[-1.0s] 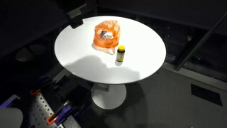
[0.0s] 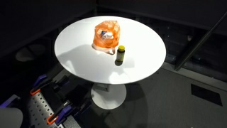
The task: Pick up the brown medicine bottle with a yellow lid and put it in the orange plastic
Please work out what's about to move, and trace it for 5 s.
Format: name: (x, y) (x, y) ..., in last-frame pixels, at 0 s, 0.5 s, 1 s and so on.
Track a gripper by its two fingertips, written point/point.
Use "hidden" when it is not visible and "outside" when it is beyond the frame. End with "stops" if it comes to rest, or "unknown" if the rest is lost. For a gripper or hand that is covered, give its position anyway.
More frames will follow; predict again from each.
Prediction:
brown medicine bottle with yellow lid: (121, 54) (121, 54) (121, 54) (121, 54) (121, 54) (121, 54) (121, 54) (121, 54) (121, 53) (122, 45) (118, 31)
gripper: outside outside (124, 2)/outside (129, 25)/(116, 16) (131, 25)/(118, 16) (129, 35)/(118, 26) (126, 49)/(117, 41) (126, 53)/(117, 46) (124, 54)/(118, 50) (125, 45)/(119, 42) (121, 30)/(115, 28)

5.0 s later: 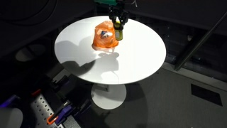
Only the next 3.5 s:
brown medicine bottle with yellow lid: (118, 31) (109, 23) (103, 24) (104, 31) (105, 37) (106, 40) stops
gripper: (121, 30)/(115, 28) (113, 22)/(106, 20) (106, 23)/(99, 22) (107, 32)/(100, 30) (109, 38)/(103, 35) (112, 37)/(102, 33) (115, 36)/(104, 31) (117, 34)/(105, 28)

